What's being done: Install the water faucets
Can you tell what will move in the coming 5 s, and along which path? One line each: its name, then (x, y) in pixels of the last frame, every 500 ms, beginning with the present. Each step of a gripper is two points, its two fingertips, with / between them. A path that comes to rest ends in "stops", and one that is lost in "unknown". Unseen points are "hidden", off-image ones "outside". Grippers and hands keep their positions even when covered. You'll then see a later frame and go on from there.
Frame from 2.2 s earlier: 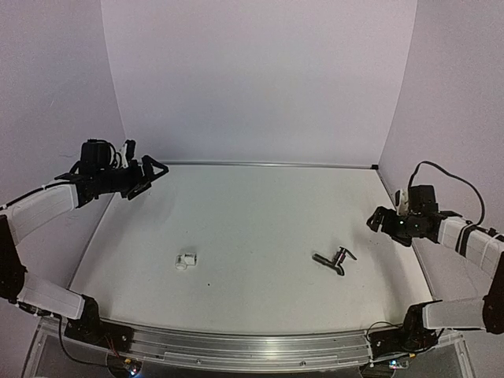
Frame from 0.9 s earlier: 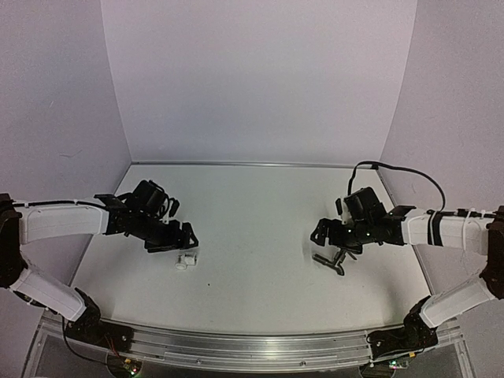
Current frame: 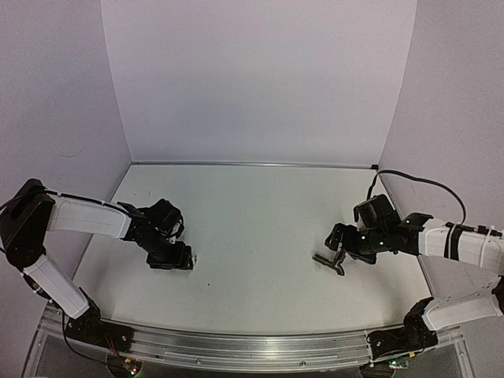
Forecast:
white plastic pipe fitting: (186, 261) (200, 258) (239, 253) (244, 252) (245, 251) (244, 240) (239, 226) (230, 223) (228, 227) (224, 238) (221, 241)
robot's left gripper: (171, 267)/(192, 267) (180, 261)/(192, 262) (231, 257)/(239, 259) (239, 255)/(248, 260) (238, 255)/(247, 259) (220, 233)/(227, 233) (231, 232)/(225, 230) (235, 232)/(232, 231) (228, 229)/(225, 229) (222, 252)/(214, 255) (222, 243)/(216, 245)
robot's right gripper: (326, 242)/(353, 253) (319, 243)/(345, 250) (265, 234)/(283, 246) (238, 243)/(252, 253) (240, 246)/(247, 251) (250, 235)/(256, 235) (235, 223)/(238, 221) (229, 220)/(231, 219) (232, 217)/(246, 216) (267, 223)/(280, 217) (233, 242)/(241, 236)

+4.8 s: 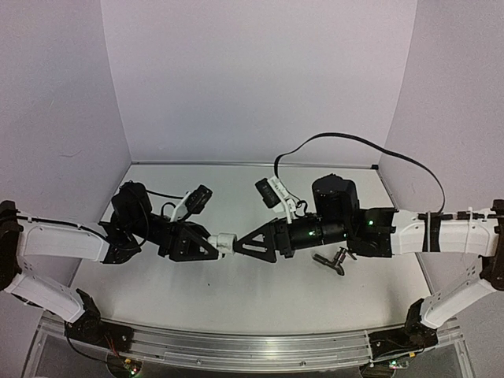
white plastic pipe fitting: (222, 244) (220, 237) (221, 229) (222, 218) (220, 218) (222, 221) stops
robot's left gripper: (224, 251)/(217, 253) (223, 243)/(217, 245) (223, 231)/(216, 232) (221, 220)/(216, 219) (219, 219)/(215, 218) (217, 221)/(213, 220) (221, 226)/(219, 224) stops
robot's right gripper: (235, 247)/(246, 240) (225, 240)/(231, 237) (226, 231)/(230, 231) (228, 216)/(232, 218) (224, 215)/(228, 217) (285, 205)/(308, 209) (339, 245)/(360, 255) (333, 250)/(353, 263) (330, 254)/(351, 266) (329, 253)/(345, 262) (329, 250)/(339, 257)

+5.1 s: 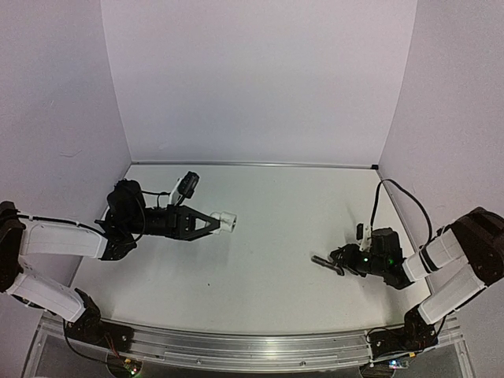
white plastic pipe fitting: (223, 222) (222, 221) (227, 212) (225, 212) (221, 209) (219, 207) (218, 205) (215, 203) (213, 200) (212, 202) (212, 206)
dark metal faucet: (334, 261) (327, 237) (301, 213) (270, 221) (263, 207) (256, 198) (253, 195) (252, 191) stops
robot's left gripper: (220, 225)/(218, 223) (219, 224)/(217, 221) (225, 217)/(224, 211) (224, 218)/(222, 207) (220, 215)/(217, 203) (219, 213)/(215, 202) (218, 213)/(215, 202) (215, 209)/(212, 199) (214, 207)/(211, 199) (214, 210)/(211, 203) (214, 211)/(214, 208)
robot's right gripper: (332, 254)/(337, 257) (325, 231)/(330, 233) (297, 205)/(302, 202) (264, 215)/(270, 204) (253, 196)/(261, 185) (247, 193)/(256, 182) (246, 193)/(254, 183) (243, 186)/(251, 178) (241, 182)/(249, 175) (240, 182)/(248, 177) (239, 183)/(247, 180)

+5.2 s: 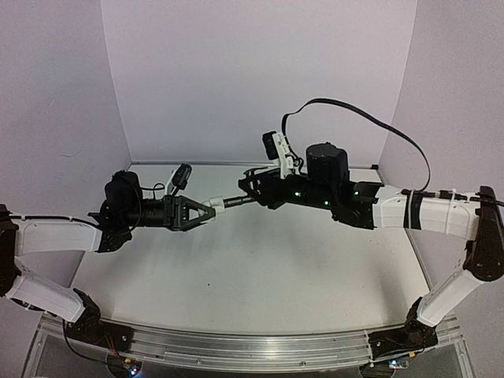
white plastic pipe fitting: (212, 208) (213, 212) (212, 221) (210, 230) (209, 234) (209, 242) (209, 248) (213, 251) (218, 248) (219, 241) (212, 229)
dark metal faucet: (250, 191) (251, 196) (249, 208) (248, 219) (245, 225) (242, 235) (241, 242) (245, 244) (251, 240) (252, 233) (242, 219)
robot's left gripper: (215, 215)/(215, 213) (216, 221)/(217, 220) (214, 227)/(216, 229) (213, 234)/(217, 240) (211, 239)/(214, 249) (208, 242)/(210, 256) (209, 241)/(208, 256) (214, 242)/(214, 256) (219, 239)/(220, 253) (216, 236)/(218, 250) (207, 226)/(212, 238)
robot's right gripper: (239, 185)/(245, 182) (238, 191)/(244, 189) (235, 198)/(241, 198) (235, 210)/(240, 212) (233, 220)/(239, 223) (230, 231)/(235, 235) (228, 238)/(233, 243) (230, 234)/(238, 244) (235, 221)/(248, 242) (244, 216)/(253, 237) (254, 231)/(265, 249)

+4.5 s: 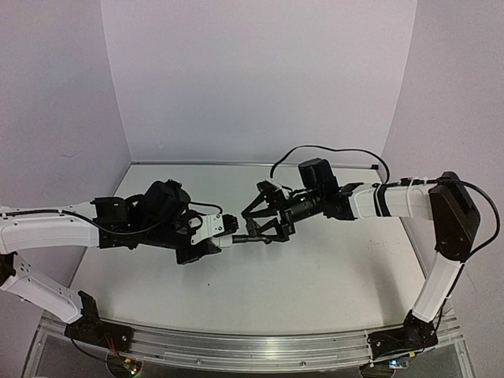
white plastic pipe fitting: (220, 241) (212, 229) (217, 204) (224, 193) (229, 198) (230, 201) (231, 202) (227, 201) (223, 197) (214, 209) (207, 219)
dark metal faucet: (253, 233) (243, 219) (251, 196) (262, 188) (270, 196) (271, 202) (273, 206) (270, 206) (267, 202) (257, 209) (250, 211)
robot's left gripper: (216, 236)/(218, 250) (208, 226)/(212, 239) (209, 212)/(215, 218) (230, 206)/(232, 206) (232, 210)/(233, 210) (234, 213)/(235, 213) (234, 214)/(234, 213) (231, 210)/(232, 212) (225, 194)/(227, 209) (216, 203)/(220, 218) (205, 222)/(208, 234)
robot's right gripper: (243, 215)/(253, 237) (252, 231)/(263, 250) (286, 211)/(297, 194) (285, 211)/(289, 185) (274, 208)/(273, 190) (270, 201)/(268, 190) (268, 201)/(267, 193) (264, 200)/(263, 196) (257, 192)/(257, 195) (253, 185)/(256, 207) (280, 175)/(287, 189)

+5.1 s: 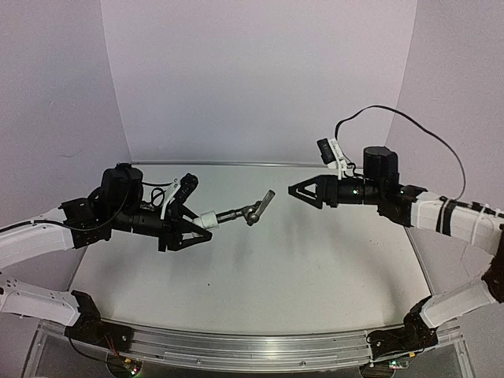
white plastic pipe fitting: (205, 221) (220, 221) (220, 223) (220, 216) (210, 197) (204, 194) (207, 201) (213, 206) (212, 206) (207, 206) (202, 213)
dark metal faucet: (248, 211) (266, 209) (266, 212) (264, 200) (248, 181) (239, 180) (244, 192) (255, 206) (255, 212) (249, 210) (247, 213)
robot's left gripper: (208, 226)/(211, 236) (225, 231)/(223, 233) (225, 234)/(223, 235) (225, 228)/(224, 231) (213, 197)/(216, 210) (199, 191)/(205, 202) (216, 211)/(216, 215) (217, 218)/(216, 220) (216, 209)/(217, 217) (212, 204)/(215, 217) (207, 218)/(207, 229)
robot's right gripper: (290, 190)/(299, 188) (298, 234)/(294, 200) (271, 239)/(265, 215) (264, 216)/(263, 211) (252, 190)/(252, 193) (258, 184)/(266, 200) (285, 220)/(287, 180) (263, 216)/(261, 191) (254, 204)/(255, 199) (251, 196)/(255, 210) (300, 191)/(305, 173)

